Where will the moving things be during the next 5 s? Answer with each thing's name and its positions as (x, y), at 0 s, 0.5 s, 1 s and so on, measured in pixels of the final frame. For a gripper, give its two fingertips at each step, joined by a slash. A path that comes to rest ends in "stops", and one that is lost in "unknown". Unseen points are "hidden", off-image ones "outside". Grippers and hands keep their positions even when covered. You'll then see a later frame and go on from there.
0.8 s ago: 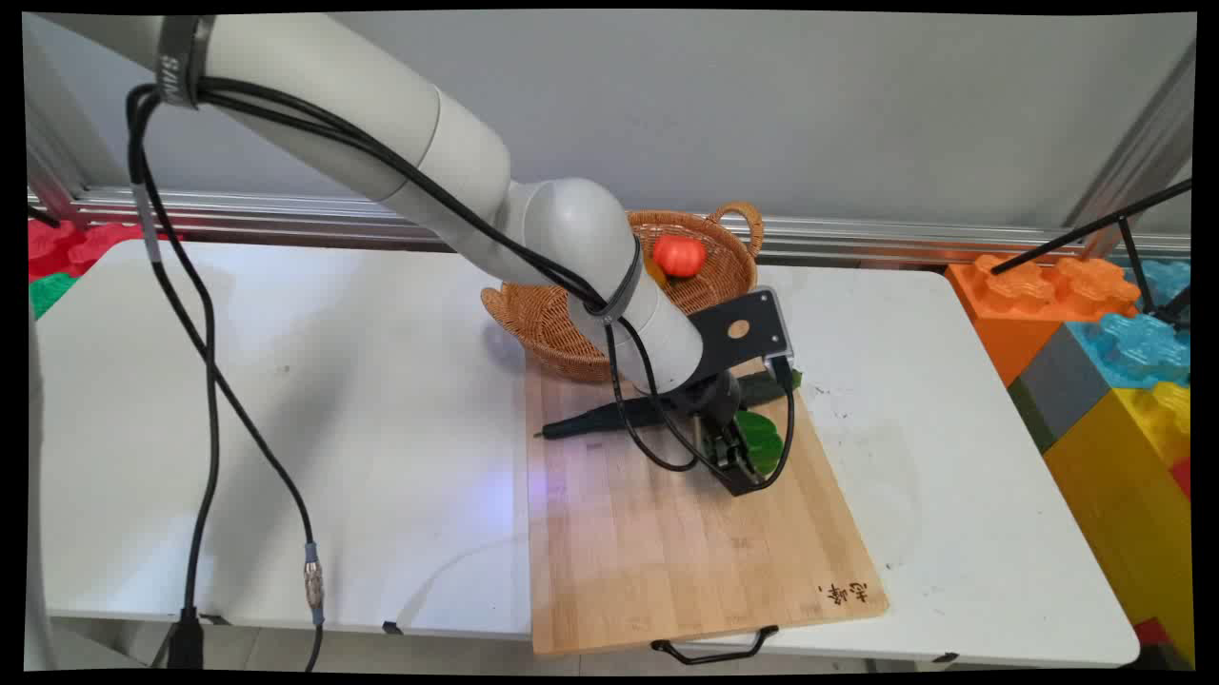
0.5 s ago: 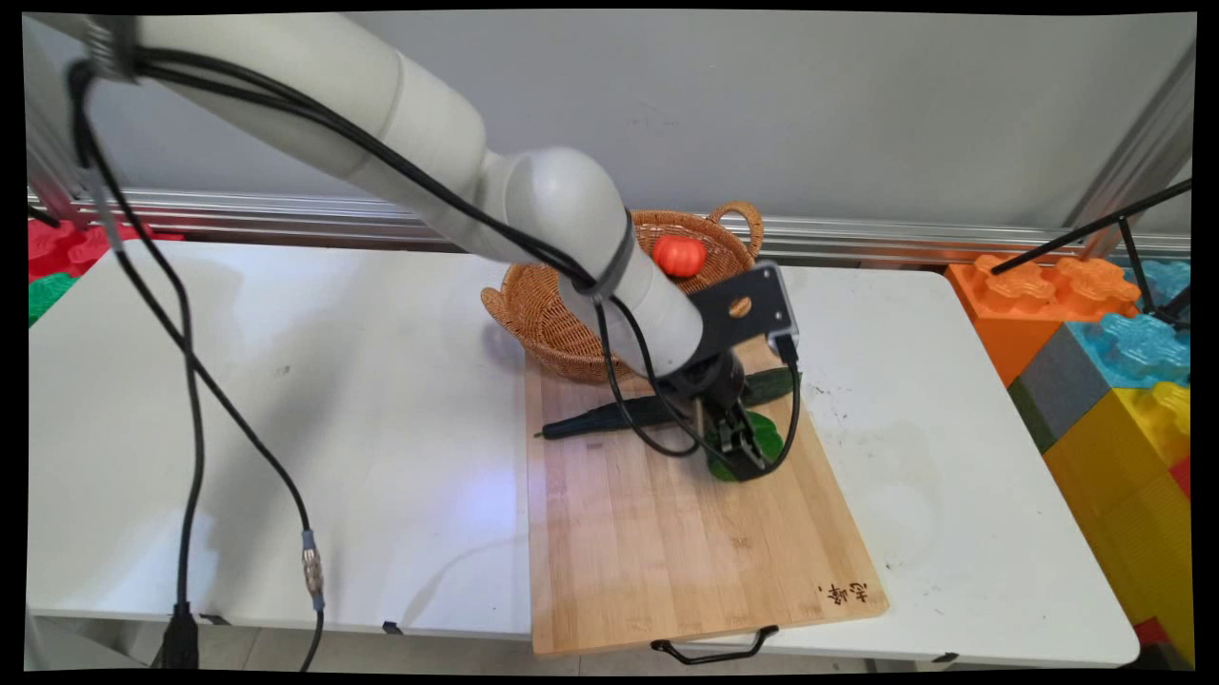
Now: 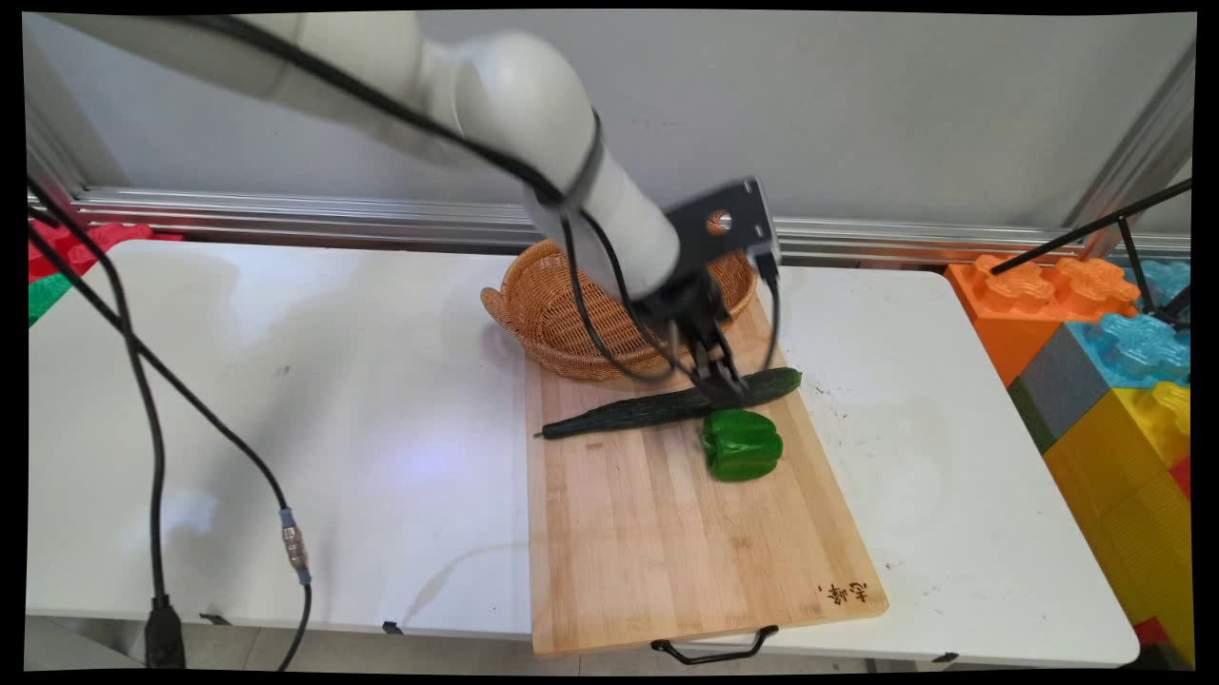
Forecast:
yellow-brown potato: hidden (640, 272) (640, 272) (641, 272) (642, 272) (643, 272) (644, 270) (645, 269) (649, 275) (654, 280) (645, 373)
black robot gripper: (729, 403)/(722, 344) (660, 305)/(658, 253) (627, 278)/(627, 230) (622, 279)/(622, 232) (626, 288)/(627, 241) (630, 297)/(632, 251) (637, 296)/(637, 255) (644, 295)/(643, 258) (648, 305)/(648, 264) (651, 316)/(652, 271) (635, 409)/(640, 360)

